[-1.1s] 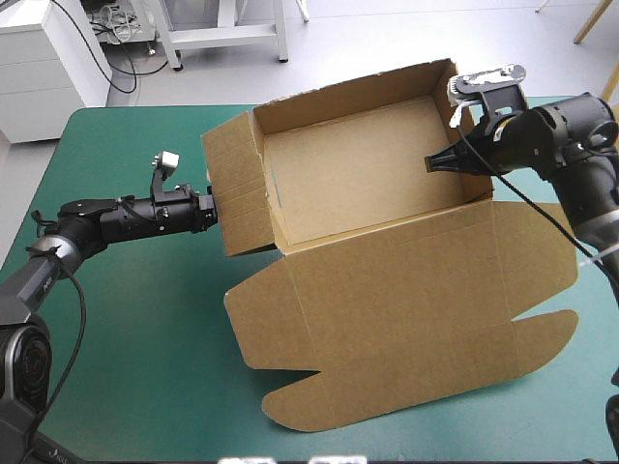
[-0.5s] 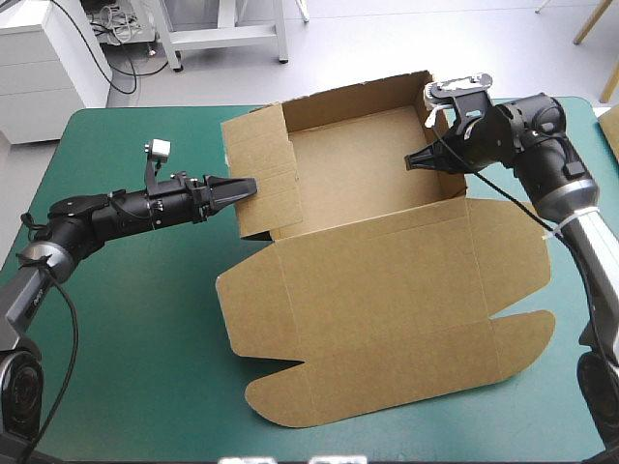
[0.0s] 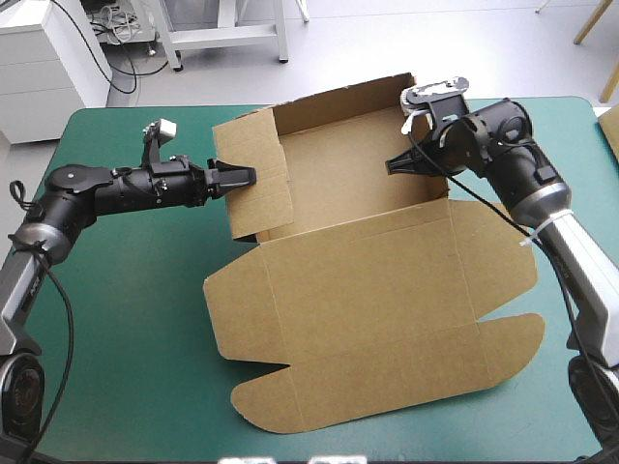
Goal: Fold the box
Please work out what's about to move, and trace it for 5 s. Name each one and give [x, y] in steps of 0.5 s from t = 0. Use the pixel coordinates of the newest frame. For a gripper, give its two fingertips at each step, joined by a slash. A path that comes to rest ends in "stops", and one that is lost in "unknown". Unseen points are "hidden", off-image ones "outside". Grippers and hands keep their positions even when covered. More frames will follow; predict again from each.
brown cardboard box: [365, 257] [356, 266] [345, 274] [334, 282] [331, 286] stops
left gripper: [255, 180]/[254, 172] [251, 188]/[250, 181] [244, 195]/[245, 188] [238, 201]/[240, 195] [237, 209]/[241, 205] [240, 219]/[247, 216] [236, 201]/[255, 198] [212, 167]/[236, 147] [159, 202]/[190, 176] [117, 290]/[157, 277] [102, 355]/[148, 347]
right gripper: [424, 164]/[428, 161] [408, 171]/[412, 168] [402, 179]/[407, 176] [396, 187]/[401, 184] [389, 192]/[394, 189] [381, 195]/[387, 193] [373, 192]/[388, 187] [378, 175]/[397, 168] [383, 169]/[402, 161] [379, 182]/[397, 174] [377, 192]/[388, 188]

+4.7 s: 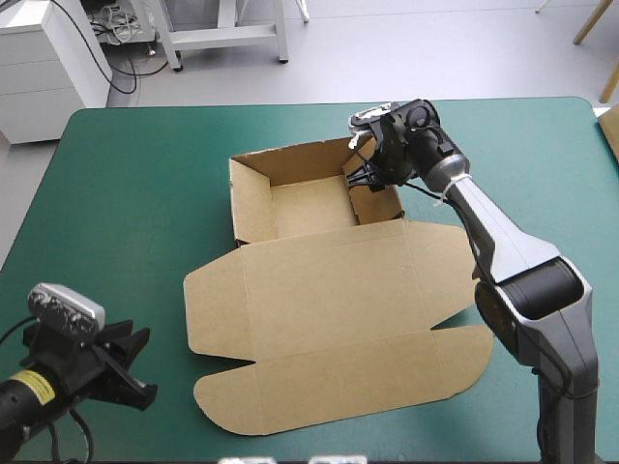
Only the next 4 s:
brown cardboard box: [333, 289] [333, 288] [411, 265] [494, 250] [532, 251] stops
left gripper: [104, 334]/[149, 330] [100, 370]/[147, 359] [100, 369]/[148, 357] stops
right gripper: [374, 190]/[393, 184] [379, 193]/[385, 190] [473, 185]/[479, 183] [573, 186]/[576, 186] outside outside outside [538, 335]/[593, 329] [534, 339]/[595, 339]

